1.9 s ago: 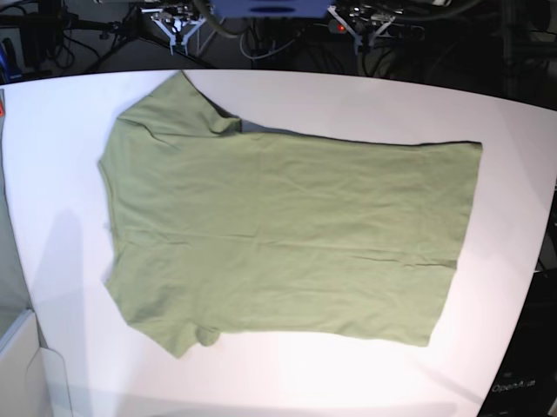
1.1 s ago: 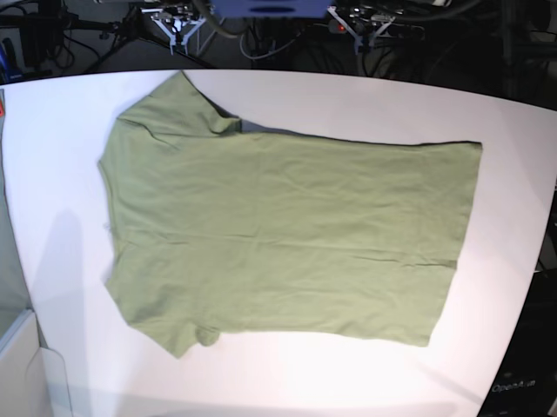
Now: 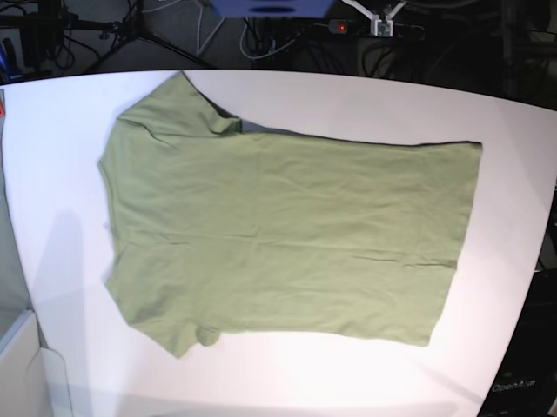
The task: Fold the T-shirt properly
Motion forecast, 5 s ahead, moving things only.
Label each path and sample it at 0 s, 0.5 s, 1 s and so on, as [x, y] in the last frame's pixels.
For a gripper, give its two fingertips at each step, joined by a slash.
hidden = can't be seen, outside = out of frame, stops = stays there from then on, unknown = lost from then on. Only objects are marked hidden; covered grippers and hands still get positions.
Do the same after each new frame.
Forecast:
robot's left gripper: [362, 27]/[361, 27] [413, 10]/[412, 11] outside [408, 0]/[407, 0] [441, 77]/[440, 78] [467, 114]/[466, 114] [477, 117]/[476, 117] [479, 116]/[478, 116] [490, 121]/[488, 121] stops
robot's right gripper: outside outside outside outside [125, 30]/[124, 31] [118, 101]/[117, 101] [148, 111]/[121, 104] [154, 103]/[127, 93] [177, 104]/[151, 96] [177, 106]/[158, 100] [176, 110]/[172, 109]

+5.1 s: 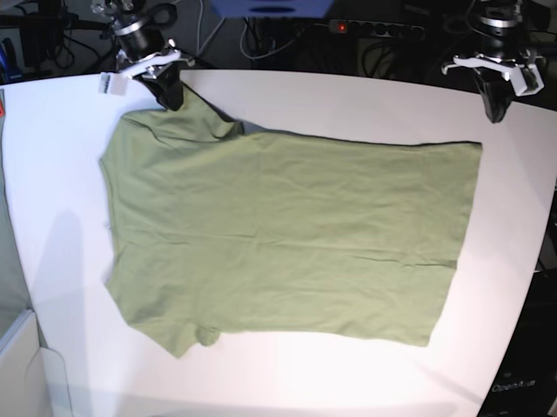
green T-shirt: [272, 228] [272, 228] [272, 228] [272, 228] [272, 227] [272, 227] [272, 227] [272, 227] [274, 232] [278, 242] [278, 258]
robot's left gripper: [490, 121]/[488, 121] [494, 119]/[493, 119] [502, 125]/[485, 127] [501, 147]/[485, 148] [505, 141]/[482, 147] [492, 149]/[471, 155] [475, 157]/[453, 162] [463, 155]/[461, 156] [463, 151]/[460, 151] [464, 187]/[462, 188] [461, 230]/[459, 231]
robot's right gripper: [176, 112]/[175, 112] [164, 117]/[163, 116] [158, 116]/[157, 116] [157, 116]/[156, 116] [155, 117]/[153, 117] [154, 117]/[153, 116] [154, 117]/[153, 117] [155, 117]/[153, 116] [151, 142]/[150, 142] [151, 196]/[149, 196] [155, 252]/[153, 252]

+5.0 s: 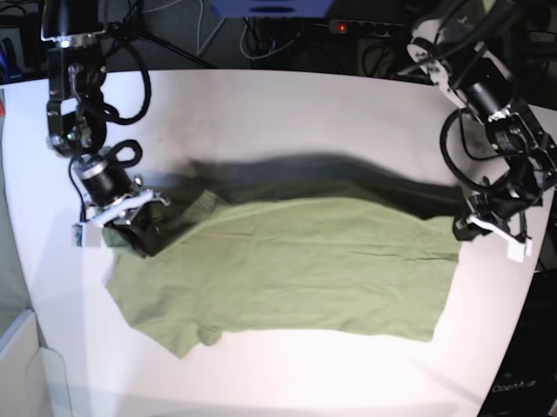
green T-shirt: [278, 259] [279, 265] [279, 267] [279, 268] [277, 268] [275, 268] [274, 268] [276, 262] [272, 238] [269, 208] [267, 182]
robot's left gripper: [461, 235]/[459, 236] [457, 257]/[456, 258] [459, 269]/[457, 270] [458, 279]/[457, 280] [463, 266]/[447, 275] [448, 263]/[438, 267] [445, 253]/[443, 253] [444, 224]/[442, 224] [447, 205]/[446, 205] [443, 148]/[441, 147] [439, 136]/[437, 135]
robot's right gripper: [154, 255]/[153, 255] [149, 272]/[148, 272] [143, 277]/[142, 277] [143, 275]/[142, 275] [154, 269]/[133, 263] [145, 232]/[141, 230] [144, 218]/[144, 218] [143, 203]/[143, 203] [147, 163]/[146, 163] [132, 139]/[131, 139] [126, 115]/[125, 115]

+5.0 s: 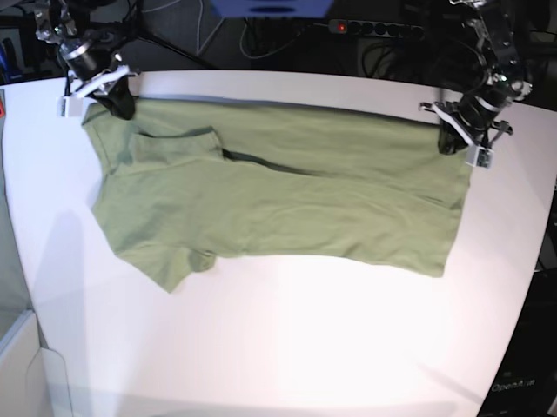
green T-shirt: [267, 182] [270, 174] [270, 174] [272, 173] [297, 160] [299, 158] [292, 167] stops
robot's left gripper: [439, 136]/[437, 135] [441, 110]/[438, 109] [443, 114]/[441, 113] [450, 120]/[448, 119] [465, 135]/[462, 134] [463, 137]/[461, 137] [455, 164]/[453, 163] [449, 170]/[447, 169] [472, 156]/[469, 155] [528, 198]/[525, 198] [532, 220]/[530, 219]
robot's right gripper: [126, 115]/[125, 115] [126, 115]/[125, 115] [123, 113]/[123, 113] [115, 122]/[114, 122] [111, 149]/[110, 149] [111, 149]/[110, 149] [111, 149]/[110, 149] [111, 149]/[110, 149] [111, 151]/[110, 150] [119, 229]/[100, 233] [145, 267]/[115, 272]

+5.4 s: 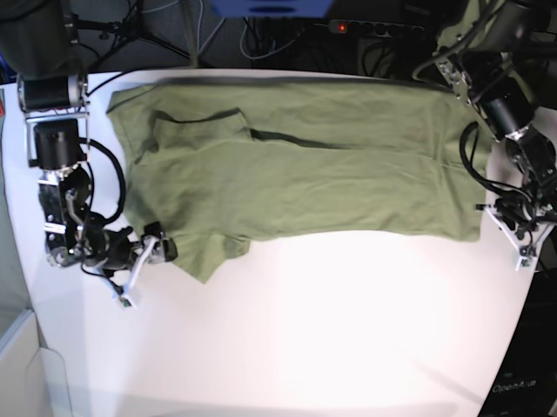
green T-shirt: [292, 165] [292, 165] [292, 165] [294, 163] [295, 162] [295, 162] [295, 162] [294, 162] [301, 166] [308, 163] [314, 153]
robot's left gripper: [507, 220]/[504, 220] [512, 217]/[510, 216] [511, 216]/[509, 216] [509, 216]/[507, 215] [503, 211]/[501, 210] [514, 229]/[481, 227] [487, 224]/[456, 224] [471, 226]/[470, 226] [482, 240]/[480, 240] [487, 223]/[485, 223] [486, 215]/[483, 215]
robot's right gripper: [176, 260]/[147, 267] [197, 267]/[168, 273] [187, 263]/[186, 263] [194, 258]/[193, 259] [206, 249]/[205, 249] [205, 248]/[204, 249] [199, 249]/[198, 250] [199, 250]/[198, 251] [192, 256]/[191, 257] [173, 225]/[171, 226] [183, 183]/[182, 184]

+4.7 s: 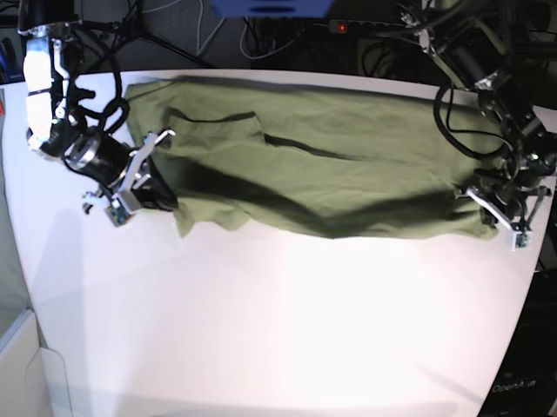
green T-shirt: [310, 159] [316, 149] [320, 138] [320, 135] [320, 133] [321, 134] [324, 130] stops
robot's left gripper: [488, 219]/[486, 219] [492, 208]/[489, 208] [504, 202]/[501, 202] [504, 182]/[501, 182] [503, 178]/[500, 178] [509, 179]/[507, 179] [515, 159]/[513, 160] [529, 142]/[527, 142] [531, 151]/[529, 152] [526, 146]/[524, 147] [508, 141]/[506, 142]
robot's right gripper: [176, 209]/[175, 210] [186, 165]/[184, 166] [187, 133]/[186, 135] [188, 119]/[186, 121] [189, 119]/[187, 121] [185, 130]/[183, 131] [177, 139]/[176, 140] [175, 146]/[174, 147] stops

